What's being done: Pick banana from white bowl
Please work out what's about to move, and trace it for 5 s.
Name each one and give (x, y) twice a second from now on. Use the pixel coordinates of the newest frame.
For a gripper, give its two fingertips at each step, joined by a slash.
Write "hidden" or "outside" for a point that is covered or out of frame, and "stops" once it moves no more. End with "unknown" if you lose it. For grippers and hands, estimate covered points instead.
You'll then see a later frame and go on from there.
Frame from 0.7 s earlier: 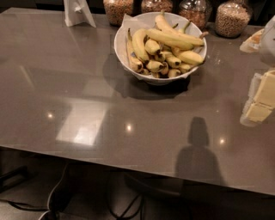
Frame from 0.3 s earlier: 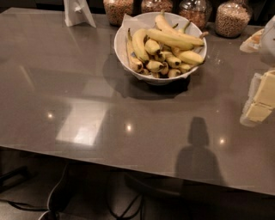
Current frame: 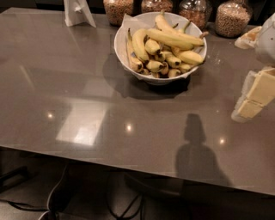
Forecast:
robot gripper: (236, 118)/(237, 44) (210, 103)/(217, 30) (194, 92)/(205, 19) (186, 81)/(200, 9) (183, 70)/(200, 0) (178, 54)/(187, 13) (173, 37)/(174, 26) (171, 45)/(173, 33) (170, 52)/(173, 31) (170, 53)/(173, 30) (169, 50)/(171, 31)

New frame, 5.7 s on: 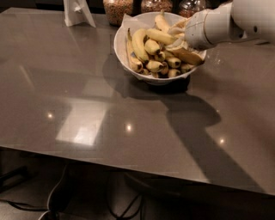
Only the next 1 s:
yellow banana: (169, 39) (169, 36) (169, 30)
robot gripper: (166, 48)/(169, 32) (165, 45)/(168, 29) (165, 38)/(170, 21)

